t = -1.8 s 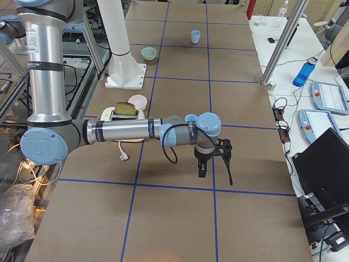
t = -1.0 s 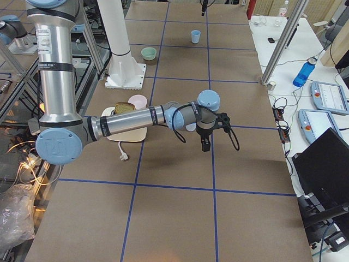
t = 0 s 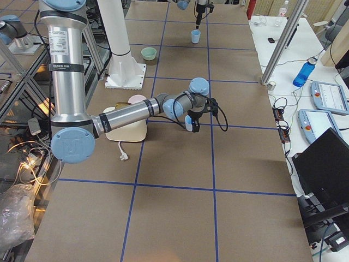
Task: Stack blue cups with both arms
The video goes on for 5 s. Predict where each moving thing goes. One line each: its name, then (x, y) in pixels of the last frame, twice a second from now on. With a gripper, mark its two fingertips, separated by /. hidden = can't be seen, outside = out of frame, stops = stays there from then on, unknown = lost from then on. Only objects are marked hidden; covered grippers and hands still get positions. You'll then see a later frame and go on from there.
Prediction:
light blue cup: (195, 37) (195, 37) (195, 37) (195, 37) (197, 42) (198, 46) (199, 51) (193, 58) (189, 64) (189, 68) (189, 71)
robot's left gripper: (198, 25)/(196, 29) (196, 28)/(194, 31) (196, 31)/(195, 33) (195, 33)/(195, 33) (199, 34)/(199, 34) (202, 38)/(202, 38) (198, 46)/(198, 47) (191, 55)/(191, 55) (189, 60)/(189, 61) (188, 64)/(188, 65) (188, 66)/(188, 66)
robot's right gripper: (192, 118)/(194, 131) (191, 117)/(193, 130) (191, 117)/(193, 130) (190, 117)/(193, 130) (190, 117)/(193, 129) (190, 118)/(193, 130) (192, 120)/(195, 130) (193, 120)/(195, 129) (192, 121)/(194, 129) (193, 125)/(193, 126) (195, 121)/(195, 122)

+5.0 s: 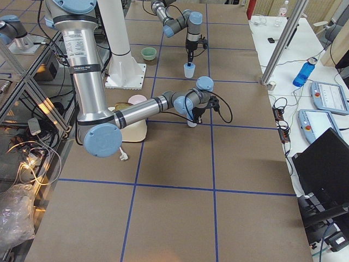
light blue cup: (192, 119) (198, 108) (204, 97) (202, 88) (200, 79) (198, 70) (193, 65) (190, 64) (190, 66) (190, 67) (190, 72)
robot's left gripper: (188, 66)/(188, 66) (188, 68)/(188, 68) (189, 69)/(189, 69) (189, 68)/(189, 70) (193, 59)/(193, 64) (199, 45)/(199, 50) (202, 37)/(201, 42) stops
robot's right gripper: (195, 122)/(195, 122) (201, 112)/(201, 112) (206, 100)/(206, 100) (209, 88)/(209, 89) (207, 79)/(207, 79) (200, 72)/(200, 73) (192, 67)/(193, 67) (191, 66)/(191, 66) (191, 68)/(191, 68) (190, 68)/(190, 69) (193, 65)/(194, 71)

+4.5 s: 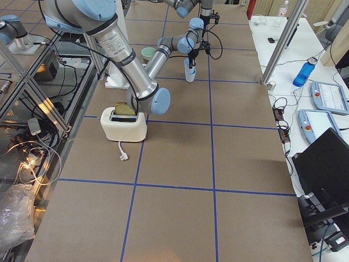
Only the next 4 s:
robot's left gripper: (202, 36)/(200, 42) (202, 36)/(200, 41) (203, 34)/(201, 40) (206, 27)/(204, 32) (211, 16)/(207, 20) (212, 8)/(209, 13) (209, 4)/(207, 9) (204, 4)/(203, 9) (201, 3)/(200, 8)
robot's right gripper: (190, 68)/(190, 69) (193, 64)/(195, 71) (207, 68)/(210, 78) (219, 85)/(220, 96) (226, 112)/(228, 125) (222, 139)/(225, 155) (205, 157)/(206, 175) (198, 160)/(197, 179) (197, 160)/(196, 178)

